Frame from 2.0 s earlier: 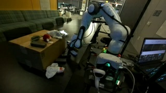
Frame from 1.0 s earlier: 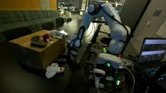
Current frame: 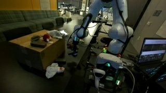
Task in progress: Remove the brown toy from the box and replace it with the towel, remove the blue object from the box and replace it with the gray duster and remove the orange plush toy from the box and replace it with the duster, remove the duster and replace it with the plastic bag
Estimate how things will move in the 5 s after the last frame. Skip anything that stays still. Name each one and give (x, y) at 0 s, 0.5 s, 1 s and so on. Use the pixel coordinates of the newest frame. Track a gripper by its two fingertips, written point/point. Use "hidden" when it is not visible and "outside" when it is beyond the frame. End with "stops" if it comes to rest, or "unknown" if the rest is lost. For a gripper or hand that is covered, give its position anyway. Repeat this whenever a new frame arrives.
gray duster with label: (73, 53) (69, 44) (62, 34) (57, 28) (52, 30) (47, 31) (46, 33) stops
gripper: (74, 52)/(74, 54) (71, 43)/(70, 45) (64, 33)/(64, 35) (59, 28)/(58, 29) (52, 31)/(51, 33) (49, 31)/(47, 33) (48, 31)/(46, 34) (49, 29)/(45, 32) (49, 28)/(44, 30) (50, 33)/(45, 35) (49, 35)/(45, 38)

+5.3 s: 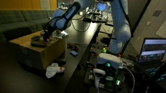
red-orange plush toy with green leaves: (43, 38) (42, 38) (45, 37) (53, 35) (65, 36) (72, 42) (72, 48) (70, 51) (67, 53) (67, 54) (66, 54)
gripper: (49, 35)/(45, 38) (48, 38)/(46, 40) (49, 38)/(48, 38) (56, 35)/(56, 35) (69, 33)/(68, 34) (76, 41)/(75, 41) (74, 47)/(74, 48) (71, 51)/(71, 51) (71, 49)/(69, 51) (70, 48)/(67, 51) (66, 51)/(63, 54)

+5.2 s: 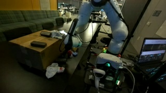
dark gray duster: (60, 61) (60, 61) (60, 61) (60, 61) (60, 61) (60, 60) (62, 57) (64, 55) (63, 44) (59, 35) (54, 33)
gripper: (65, 53)/(63, 57) (66, 58)/(64, 62) (65, 60)/(63, 63) (64, 60)/(62, 64) (63, 61)/(62, 63) (63, 60)/(63, 63) (66, 58)/(66, 60) (68, 52)/(68, 54) (67, 43)/(67, 45) (64, 34)/(63, 36) (59, 34)/(58, 35)

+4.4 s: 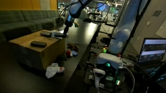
dark gray duster: (60, 35) (55, 34) (50, 36) (48, 38) stops
gripper: (65, 35)/(64, 37) (60, 33)/(59, 35) (55, 35)/(54, 37) (53, 38)/(51, 40) (51, 38)/(49, 40) (51, 36)/(48, 39) (48, 33)/(44, 36) (45, 36)/(40, 40) (44, 40)/(39, 44) (43, 43)/(40, 47) (44, 43)/(40, 47)

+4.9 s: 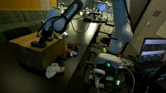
dark gray duster: (39, 44) (38, 44) (38, 44) (38, 44) (38, 44) (38, 44) (39, 44) (47, 44) (60, 47) (70, 50) (70, 55)
gripper: (44, 43)/(40, 47) (43, 42)/(40, 46) (43, 41)/(40, 45) (44, 41)/(41, 45) (44, 42)/(41, 46) (43, 44)/(41, 47) (44, 44)/(43, 46) (50, 41)/(50, 43) (66, 44)/(66, 45) (73, 48)/(74, 50) (73, 53)/(73, 56)

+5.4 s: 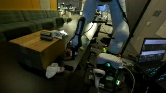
dark gray duster: (68, 59) (66, 60) (64, 61) stops
gripper: (72, 57)/(72, 60) (70, 59)/(69, 61) (68, 59)/(67, 62) (67, 59)/(66, 62) (66, 57)/(64, 61) (61, 57)/(60, 62) (59, 61)/(58, 67) (57, 65)/(55, 71) (56, 67)/(54, 73) stops

